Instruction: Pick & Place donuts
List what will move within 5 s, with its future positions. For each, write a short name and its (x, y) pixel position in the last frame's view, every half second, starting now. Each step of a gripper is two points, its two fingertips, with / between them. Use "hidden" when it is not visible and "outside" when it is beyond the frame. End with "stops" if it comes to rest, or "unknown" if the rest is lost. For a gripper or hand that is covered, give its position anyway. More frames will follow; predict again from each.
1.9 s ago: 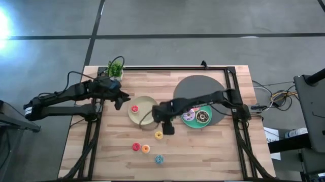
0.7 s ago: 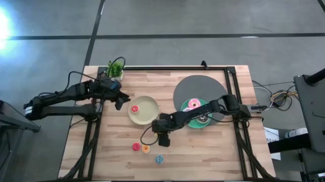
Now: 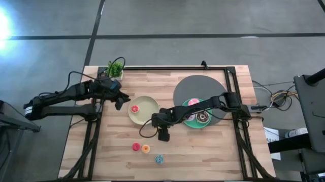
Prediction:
robot's left gripper: (129, 97)/(130, 99) (128, 97)/(130, 99) (128, 97)/(130, 99) (125, 91)/(126, 93) (124, 92)/(125, 95) (123, 94)/(124, 96) (121, 96)/(122, 98) (132, 96)/(134, 98) (138, 99)/(140, 101) (139, 100)/(140, 102) (134, 97)/(136, 100)
robot's right gripper: (158, 131)/(159, 126) (160, 132)/(161, 127) (156, 122)/(156, 122) (143, 107)/(143, 106) (145, 104)/(146, 101) (144, 102)/(145, 96) (143, 100)/(144, 93) (143, 99)/(144, 93) (141, 101)/(143, 94) (147, 101)/(148, 95) (148, 111)/(146, 104)

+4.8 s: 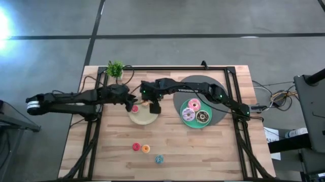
robot's left gripper: (136, 97)/(138, 99) (131, 96)/(133, 98) (129, 93)/(130, 95) (129, 93)/(131, 95) (128, 93)/(130, 95) (130, 98)/(131, 100) (135, 100)/(136, 103) (137, 101)/(137, 104) (137, 103)/(137, 106) (137, 100)/(138, 104) (139, 101)/(139, 106)
robot's right gripper: (151, 106)/(151, 100) (146, 109)/(145, 103) (143, 105)/(143, 101) (145, 105)/(145, 102) (142, 104)/(142, 103) (141, 105)/(141, 105) (139, 104)/(139, 104) stops

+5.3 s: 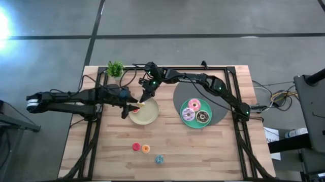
robot's left gripper: (139, 103)/(139, 108) (139, 101)/(139, 102) (138, 104)/(138, 104) (140, 107)/(140, 107) (140, 102)/(140, 102) (139, 105)/(140, 105) (140, 107)/(140, 107) (140, 105)/(141, 106) (136, 101)/(139, 103) (135, 101)/(137, 105) (135, 114)/(137, 118)
robot's right gripper: (140, 102)/(140, 102) (140, 102)/(140, 102) (140, 99)/(141, 98) (152, 82)/(155, 78) (153, 85)/(156, 80) (154, 85)/(157, 81) (154, 86)/(157, 81) (154, 86)/(157, 81) (155, 86)/(158, 81) (157, 97)/(159, 91) (172, 127)/(171, 121)

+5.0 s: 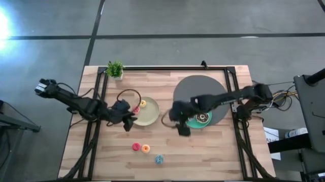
robot's left gripper: (135, 114)/(137, 118) (134, 124)/(136, 127) (132, 126)/(134, 131) (132, 128)/(132, 133) (131, 128)/(132, 132) (127, 123)/(128, 127) (125, 114)/(126, 118) (125, 112)/(127, 115) (126, 112)/(128, 116) (127, 124)/(128, 128) (132, 141)/(132, 145)
robot's right gripper: (172, 127)/(171, 121) (165, 146)/(165, 140) (159, 156)/(161, 150) (159, 156)/(161, 151) (159, 155)/(159, 154) (151, 122)/(151, 122) (150, 102)/(150, 102) (151, 103)/(151, 103) (150, 104)/(152, 101) (150, 105)/(151, 99) (161, 126)/(163, 120)

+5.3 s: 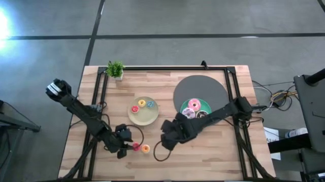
small red donut: (136, 147) (136, 147) (136, 146) (139, 134) (147, 116) (152, 113) stops
robot's left gripper: (133, 143)/(133, 148) (135, 144)/(135, 148) (136, 143)/(137, 146) (138, 135)/(138, 135) (148, 112)/(148, 112) (154, 111)/(154, 111) (153, 110)/(153, 111) (150, 112)/(151, 116) (143, 136)/(143, 141) (145, 149)/(143, 154) (146, 151)/(145, 156)
robot's right gripper: (167, 132)/(170, 126) (170, 133)/(174, 127) (170, 133)/(174, 127) (171, 132)/(174, 126) (175, 124)/(180, 119) (177, 124)/(181, 119) (177, 125)/(181, 119) (176, 126)/(180, 120) (171, 124)/(174, 119) stops

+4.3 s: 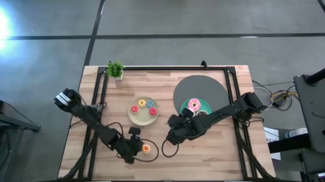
small orange donut: (146, 149) (146, 149) (146, 148) (146, 145) (146, 140) (149, 139) (151, 135) (152, 132) (153, 131) (154, 130) hidden
robot's left gripper: (144, 145)/(143, 150) (145, 150)/(144, 155) (148, 150)/(147, 153) (147, 147)/(147, 147) (145, 142)/(145, 142) (149, 139)/(149, 139) (150, 135)/(150, 136) (151, 133)/(151, 133) (151, 132)/(151, 132) (151, 127)/(151, 130) (134, 118)/(134, 120)
robot's right gripper: (171, 125)/(174, 120) (171, 126)/(175, 120) (172, 126)/(175, 120) (167, 132)/(169, 127) (154, 142)/(154, 135) (153, 141)/(152, 132) (157, 139)/(157, 130) (154, 138)/(154, 130) (153, 134)/(153, 130) (156, 128)/(156, 128) (148, 121)/(148, 120)

